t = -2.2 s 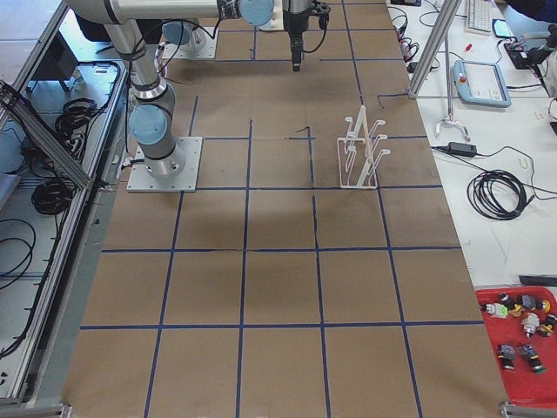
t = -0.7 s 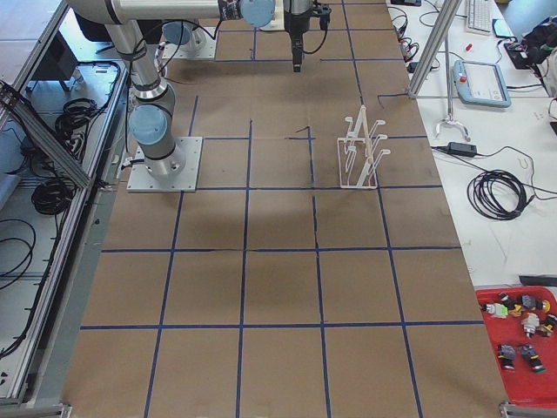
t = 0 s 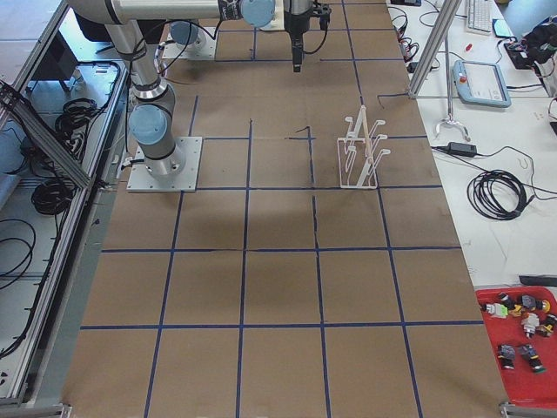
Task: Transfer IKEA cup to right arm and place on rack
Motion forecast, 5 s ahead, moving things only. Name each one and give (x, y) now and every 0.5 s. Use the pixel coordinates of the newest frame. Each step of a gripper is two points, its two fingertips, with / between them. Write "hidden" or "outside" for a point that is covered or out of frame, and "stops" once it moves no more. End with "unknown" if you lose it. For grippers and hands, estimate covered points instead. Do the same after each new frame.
robot's left gripper: outside outside outside outside/(293, 8) (295, 9)/(295, 19) (295, 12)/(295, 21) (294, 16)/(294, 21) (294, 17)/(294, 17) (293, 8)/(293, 8) outside outside
robot's right gripper: (297, 55)/(297, 71) (297, 55)/(297, 71) (297, 55)/(297, 72) (297, 55)/(297, 72) (297, 55)/(297, 72) (297, 55)/(297, 72) (297, 55)/(297, 72) (297, 55)/(297, 72) (309, 56)/(309, 73) (319, 46)/(315, 68) (320, 28)/(312, 54)

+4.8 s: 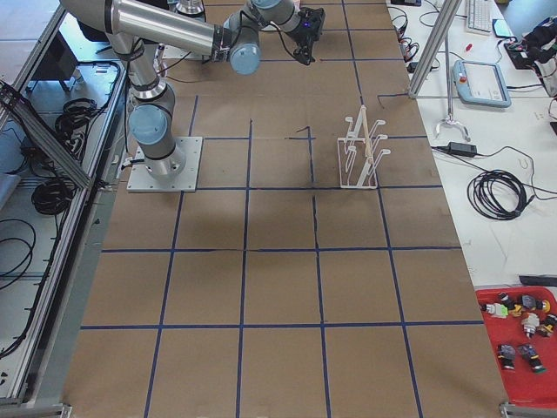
white cup: hidden hidden hidden hidden hidden (328, 5) (326, 12) (324, 16) stops
robot's left gripper: outside outside outside outside outside (320, 4)/(319, 4) (319, 10)/(318, 10) (315, 17)/(315, 17) stops
robot's right gripper: (320, 36)/(314, 60) (319, 22)/(308, 47) (315, 14)/(304, 37) (310, 17)/(299, 39) (312, 22)/(301, 44) (320, 36)/(307, 56) (319, 33)/(306, 54) (310, 21)/(299, 43) (310, 17)/(299, 37) (319, 18)/(306, 39) (323, 16)/(310, 37)

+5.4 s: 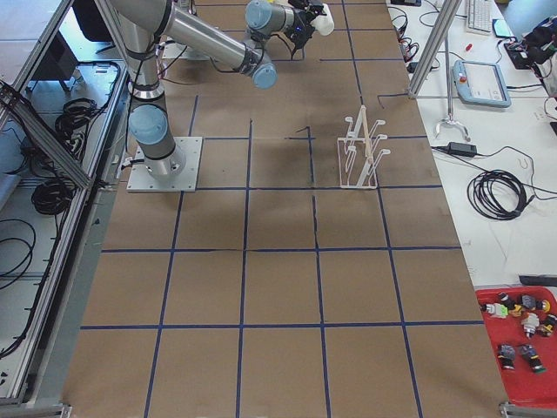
white cup: (323, 20) (323, 22) (323, 22) (323, 22) (323, 23) (323, 23) (327, 25) (333, 29) (339, 32) (351, 44) (363, 58)
robot's left gripper: (314, 18)/(314, 18) (314, 18)/(313, 18) (314, 18)/(314, 18) (314, 17)/(314, 17) (314, 17)/(313, 17) (316, 15)/(313, 16) (323, 11)/(305, 12) (328, 2)/(311, 4) outside/(327, 1) outside outside
robot's right gripper: (326, 16)/(312, 36) (330, 16)/(316, 35) (333, 15)/(319, 34) (335, 17)/(321, 36) (334, 20)/(324, 34) (334, 20)/(324, 34) (334, 19)/(324, 33) (335, 18)/(325, 32) (348, 25)/(340, 42) (362, 38)/(357, 57) (370, 53)/(371, 70)

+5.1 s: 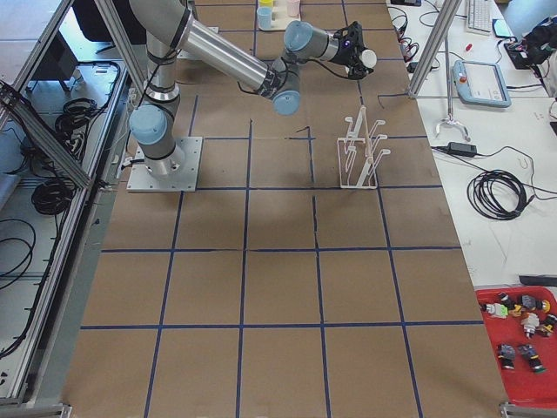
white cup: (365, 60) (380, 77) (396, 94) (389, 103) (382, 112) (380, 120) (378, 128) stops
robot's left gripper: outside outside outside outside outside outside (269, 1)/(270, 10) (265, 9)/(265, 19) (262, 11)/(263, 21) (262, 14)/(262, 22) (261, 19)/(261, 21)
robot's right gripper: (371, 55)/(373, 72) (391, 74)/(397, 88) (403, 84)/(410, 97) (396, 97)/(402, 110) (389, 103)/(396, 116) (387, 103)/(394, 119) (387, 98)/(395, 116) (386, 77)/(396, 95) (374, 47)/(384, 64) (362, 23)/(364, 49) (353, 11)/(348, 39)

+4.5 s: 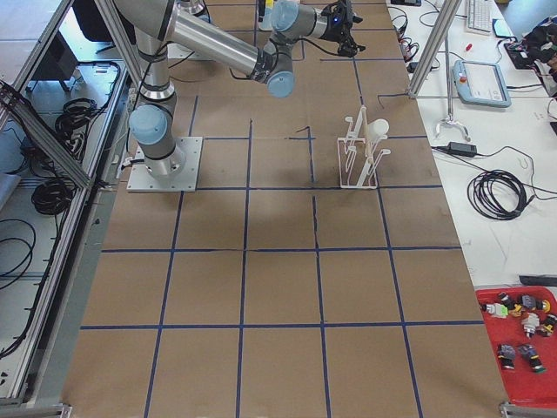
light blue cup: (265, 17) hidden hidden (272, 6) hidden hidden hidden hidden hidden (335, 0) (329, 4)
robot's left gripper: (262, 14)/(262, 22) (261, 19)/(261, 21) (264, 16)/(264, 16) outside outside outside outside outside outside outside (315, 5)/(315, 5)
robot's right gripper: (362, 23)/(364, 49) (353, 11)/(349, 39) (347, 13)/(339, 39) (346, 15)/(338, 41) (348, 16)/(339, 41) (347, 18)/(339, 44) (347, 20)/(339, 46) (347, 22)/(338, 47) (345, 22)/(335, 47) (338, 17)/(327, 40) (334, 12)/(322, 34)

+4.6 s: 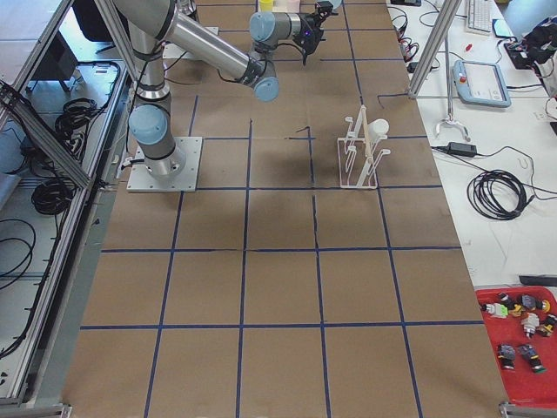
light blue cup: (332, 1) (328, 6) (324, 11) (322, 13) (322, 14) stops
robot's left gripper: outside (315, 6)/(314, 6) (311, 11)/(311, 11) (309, 12)/(308, 12) stops
robot's right gripper: (337, 15)/(325, 37) (333, 13)/(321, 34) (332, 9)/(320, 31) (329, 6)/(318, 28) (327, 13)/(315, 34) (326, 10)/(314, 32) (326, 10)/(315, 31) (328, 10)/(317, 31) stops

